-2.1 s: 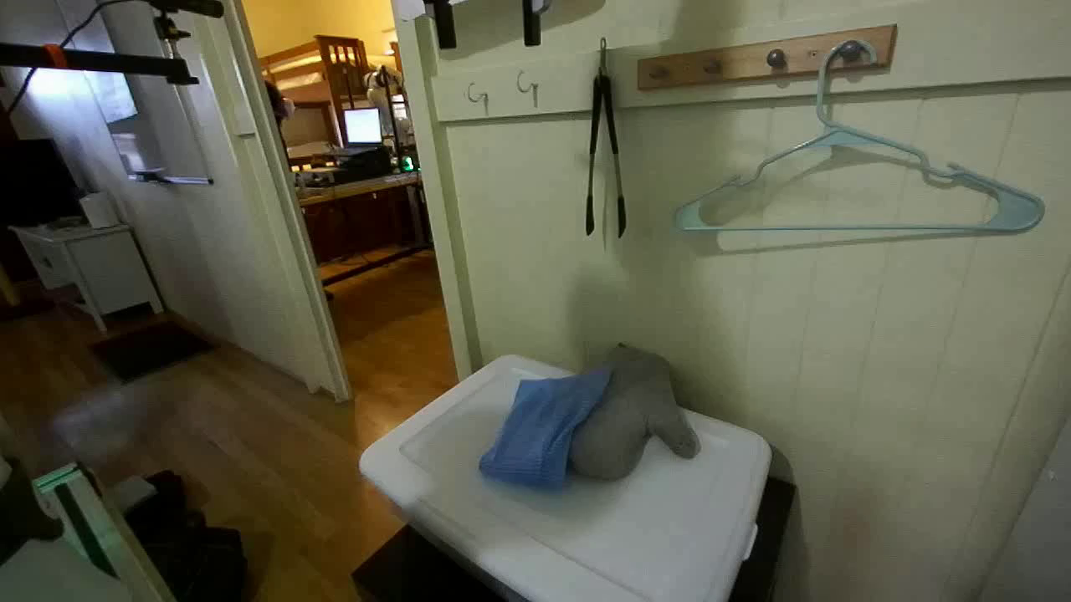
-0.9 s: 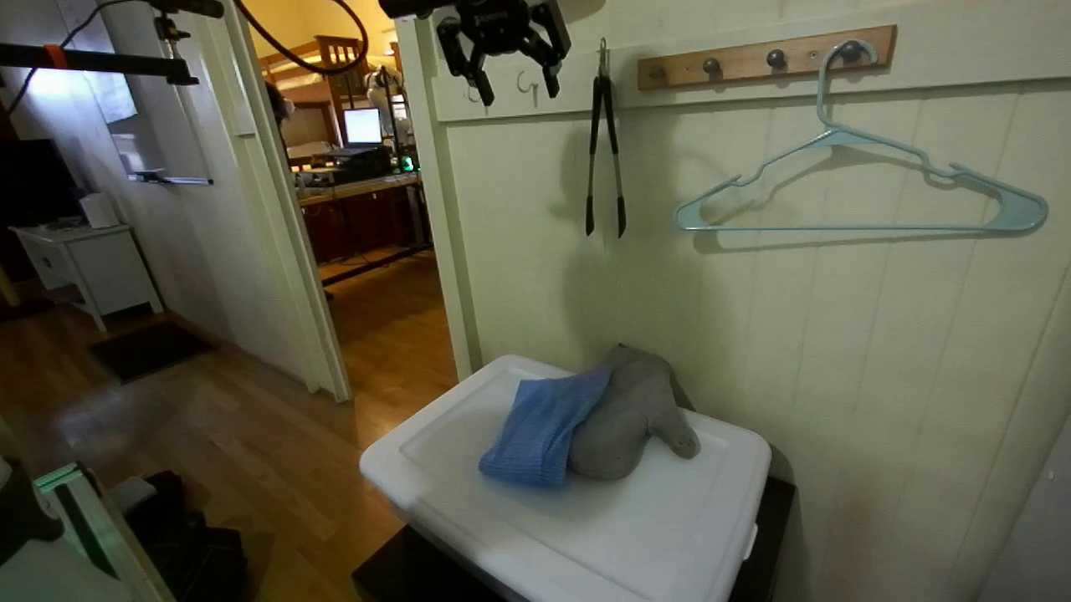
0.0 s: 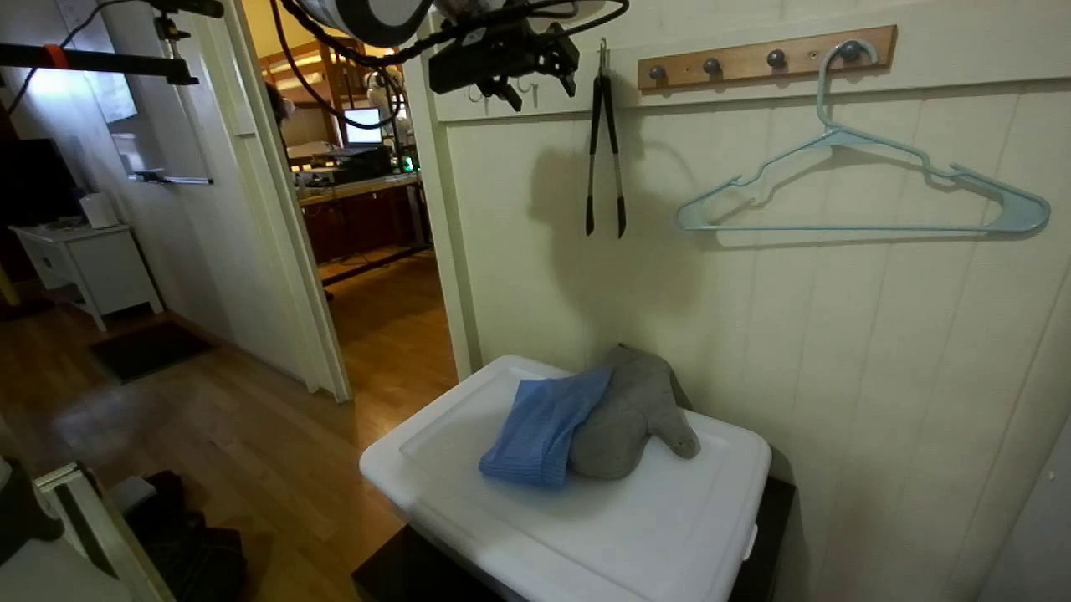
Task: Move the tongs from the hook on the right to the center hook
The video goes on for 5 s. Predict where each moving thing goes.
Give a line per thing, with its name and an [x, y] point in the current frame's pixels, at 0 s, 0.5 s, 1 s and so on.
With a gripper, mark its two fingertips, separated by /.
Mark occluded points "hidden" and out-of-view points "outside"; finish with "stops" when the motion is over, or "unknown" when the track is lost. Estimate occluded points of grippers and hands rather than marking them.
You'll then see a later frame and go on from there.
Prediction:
gripper: [571, 91]/[521, 106] [584, 97]/[535, 113] [577, 92]/[529, 108] [585, 93]/[537, 108] [596, 101]/[549, 116] [599, 111]/[554, 123] [614, 124]/[576, 134] [624, 128]/[578, 139] [626, 137]/[579, 148] [603, 142]/[556, 152] [596, 130]/[550, 142]

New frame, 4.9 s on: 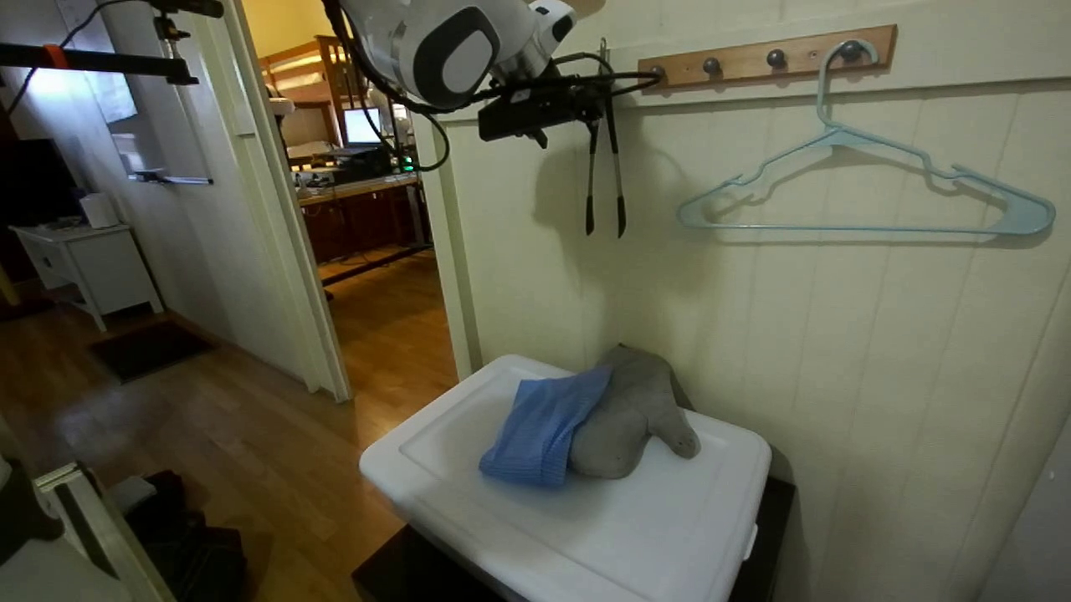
gripper: [593, 133]/[547, 145] [601, 128]/[555, 142] [598, 132]/[564, 143] [599, 137]/[591, 140] [606, 136]/[602, 138] [600, 132]/[596, 134] [597, 115]/[593, 117] [606, 107]/[589, 115] [605, 106]/[565, 124] [606, 117]/[562, 132] [605, 142]/[561, 152]

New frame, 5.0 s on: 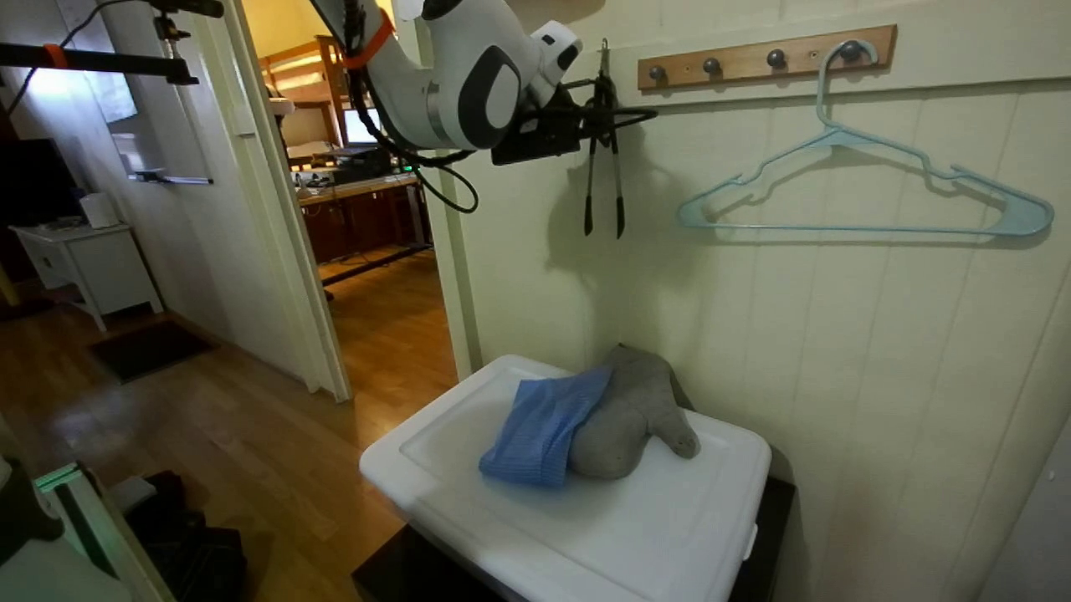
black and silver tongs: [604, 142] [604, 142] [605, 141] [608, 139] [607, 131] [602, 116] [592, 114] [577, 117] [557, 113] [541, 116] [527, 122]
gripper: [605, 142]/[561, 152] [605, 147]/[561, 153] [599, 150]/[572, 153] [598, 151]/[593, 151] [601, 148]/[598, 148] [597, 125]/[594, 126] [591, 124]/[587, 124] [568, 134]/[565, 134] [548, 128]/[545, 128] [536, 128]/[533, 128] [524, 134]/[520, 135]

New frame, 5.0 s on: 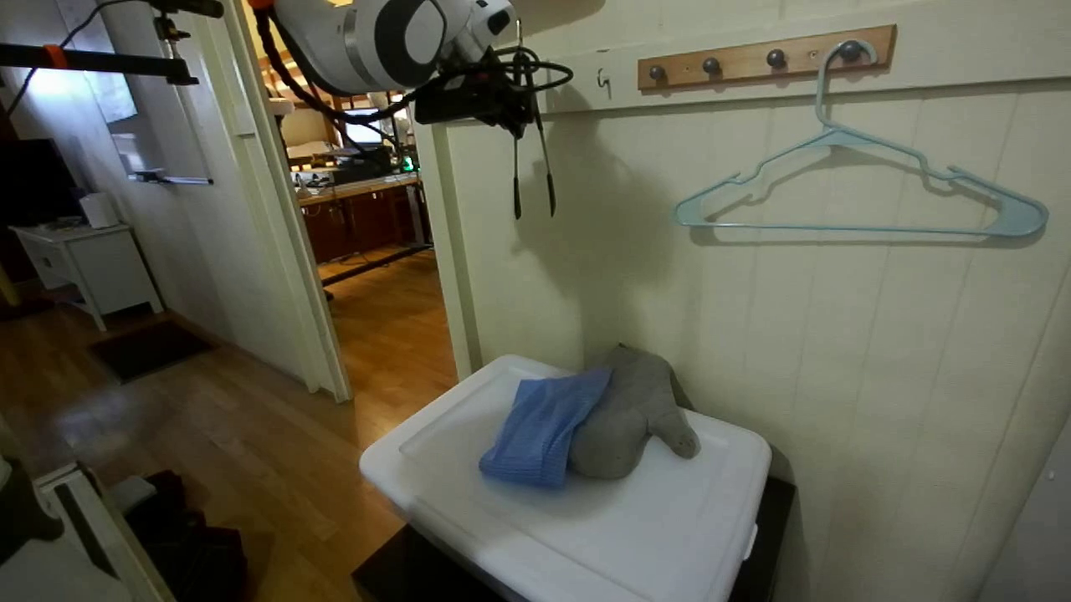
gripper: [524, 134]/[520, 135] [519, 133]/[516, 134] [519, 132]/[516, 133] [520, 131]/[517, 132] [524, 137]/[521, 138] [525, 142]/[522, 142] [521, 155]/[519, 155] [527, 168]/[509, 168] [524, 162]/[486, 165] [511, 164]/[471, 167] [515, 175]/[470, 178]

